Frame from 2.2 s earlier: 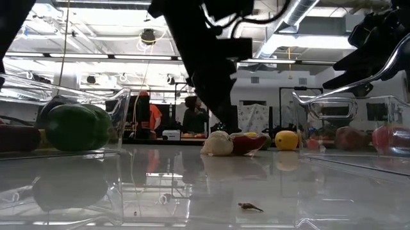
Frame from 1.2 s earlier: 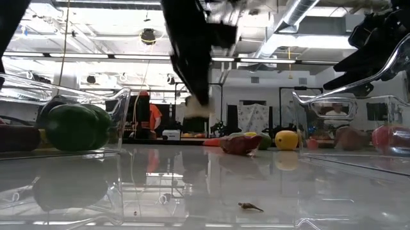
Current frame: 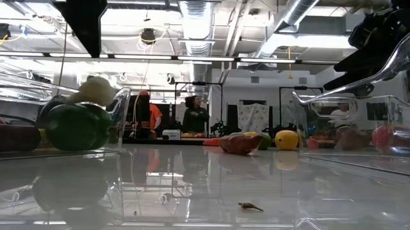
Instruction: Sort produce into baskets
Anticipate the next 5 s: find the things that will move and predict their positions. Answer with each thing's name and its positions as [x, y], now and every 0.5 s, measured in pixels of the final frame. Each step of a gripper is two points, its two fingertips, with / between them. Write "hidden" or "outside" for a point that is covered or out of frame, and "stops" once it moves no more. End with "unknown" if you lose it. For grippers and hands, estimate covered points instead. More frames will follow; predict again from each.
reddish sweet potato: [241, 144] [241, 144] [241, 144] [240, 144] [226, 140] [205, 132] [169, 94] [132, 56] [87, 31] [29, 72] [13, 123]
robot's left gripper: [100, 53]/[98, 58] [151, 67]/[154, 69] [225, 103]/[228, 109] [245, 138]/[241, 149] [239, 138]/[239, 140] [219, 127]/[219, 128] [194, 99]/[193, 100] [164, 48]/[164, 48] [117, 18]/[116, 18] [62, 49]/[56, 49] [132, 56]/[130, 58]
robot's right gripper: [335, 72]/[325, 91] [334, 71]/[325, 90] [333, 61]/[322, 83] [337, 56]/[325, 80] [340, 51]/[328, 77] [338, 33]/[324, 59] [331, 35]/[320, 58] [328, 39]/[318, 62] [327, 37]/[318, 62] [326, 41]/[318, 65] [332, 35]/[321, 60]

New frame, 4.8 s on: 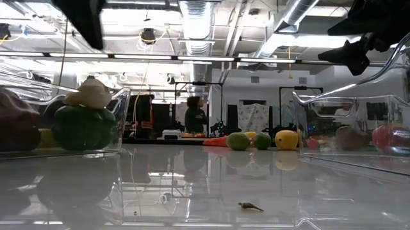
reddish sweet potato: [12, 119] [15, 129] [16, 135] stops
large yellow lemon: [286, 140] [286, 140] [286, 140] [286, 140] [286, 140] [287, 140] [291, 140] [297, 140] [304, 139] stops
robot's left gripper: [102, 49]/[97, 49] [172, 73]/[174, 74] [185, 76]/[188, 74] [206, 33]/[214, 28] [193, 50]/[201, 48] [190, 44]/[197, 42] [187, 42]/[195, 39] [191, 38]/[196, 33] [196, 18]/[199, 9] [188, 18]/[191, 10] [187, 15]/[189, 5]
robot's right gripper: [328, 35]/[319, 60] [333, 38]/[322, 63] [319, 52]/[318, 68] [282, 81]/[291, 86] [272, 121]/[283, 122] [277, 143]/[287, 141] [285, 140]/[292, 138] [287, 92]/[293, 99] [301, 97]/[303, 99] [299, 134]/[302, 132] [302, 150]/[305, 149]

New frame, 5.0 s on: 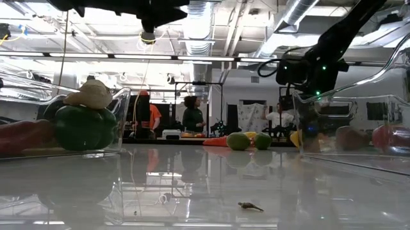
large yellow lemon: [306, 139] [316, 82] [373, 121] [375, 138] stops
red tomato: [392, 139] [392, 139] hidden [392, 139] [392, 139] [392, 139] [391, 139] [375, 132] [336, 89] [339, 49] [359, 89]
robot's left gripper: [187, 15]/[189, 5] [186, 16]/[188, 7] [186, 12]/[189, 3] [187, 11]/[188, 1] [186, 13]/[187, 4] [182, 10]/outside [180, 11]/[179, 2] [179, 12]/[178, 3] [178, 8]/outside stops
robot's right gripper: [302, 150]/[305, 149] [307, 92]/[307, 99] [350, 59]/[344, 79] [361, 94]/[363, 93] [383, 110]/[381, 110] [385, 123]/[384, 121] [397, 134]/[394, 130] [397, 135]/[394, 131] [326, 85]/[328, 90] [347, 37]/[340, 56] [361, 29]/[350, 54]

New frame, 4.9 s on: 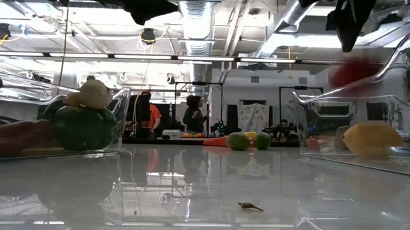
large yellow lemon: [372, 139] [375, 139] [379, 137] [379, 137] [379, 137] [379, 137] [379, 137] [379, 137] [379, 137] [380, 137] [382, 137]
red tomato: [356, 78] [373, 132] [354, 132] [361, 133] [360, 134] [358, 134] stops
dark green lime: [262, 141] [262, 141] [262, 141] [262, 141] [260, 140] [265, 104] [305, 78] [354, 74] [351, 88] [324, 132] [316, 139]
robot's left gripper: [177, 8]/outside [177, 11]/[177, 1] [176, 14]/[176, 5] [174, 23]/[174, 13] [174, 23]/[175, 13] [168, 22]/[167, 12] [169, 20]/[169, 10] [170, 15]/[171, 4] [170, 16]/[171, 4] [171, 10]/outside [171, 8]/outside
robot's right gripper: [362, 28]/[350, 54] [317, 56]/[315, 67] [251, 117]/[260, 118] [259, 141]/[266, 139] [260, 140]/[264, 138] [269, 112]/[270, 113] [314, 53]/[308, 63] [368, 68]/[356, 79] [363, 68]/[351, 82] [290, 70]/[290, 81] [235, 113]/[243, 114]

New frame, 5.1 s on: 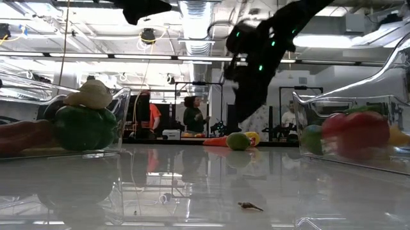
large yellow lemon: [382, 137] [384, 137] [384, 137] [384, 137] [390, 137] [394, 137] stops
light green lime: [238, 141] [242, 142] [249, 134] [286, 65] hidden hidden hidden hidden hidden hidden hidden
robot's left gripper: [171, 8]/outside [171, 7]/outside [170, 8]/outside [169, 10]/outside [169, 13]/[174, 2] [170, 7]/outside [170, 7]/outside [170, 6]/outside outside outside outside
robot's right gripper: [233, 122]/[241, 123] [237, 145]/[243, 142] [247, 133]/[250, 132] [283, 63]/[282, 71] [341, 69]/[333, 82] [328, 86]/[330, 92] [318, 113]/[323, 112] [324, 127]/[334, 117] [350, 139]/[358, 125] [349, 138]/[349, 125] [326, 78]/[332, 78]

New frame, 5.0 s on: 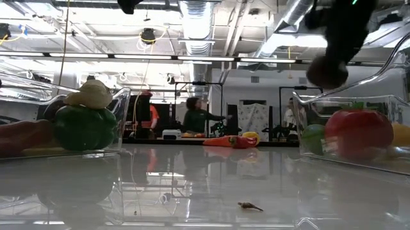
red chili pepper: [243, 142] [243, 142] [243, 142] [243, 142] [243, 142] [243, 142] [245, 142] [247, 142] [249, 142] [253, 131] [257, 87]
robot's right gripper: [326, 78]/[332, 78] [363, 48]/[364, 64] [311, 51]/[319, 61] [280, 88]/[288, 97] [262, 104]/[273, 111] [240, 125]/[241, 118] [241, 142]/[234, 134] [244, 149]/[236, 140] [242, 149]/[237, 144] [244, 139]/[239, 134] [247, 87]/[244, 87]

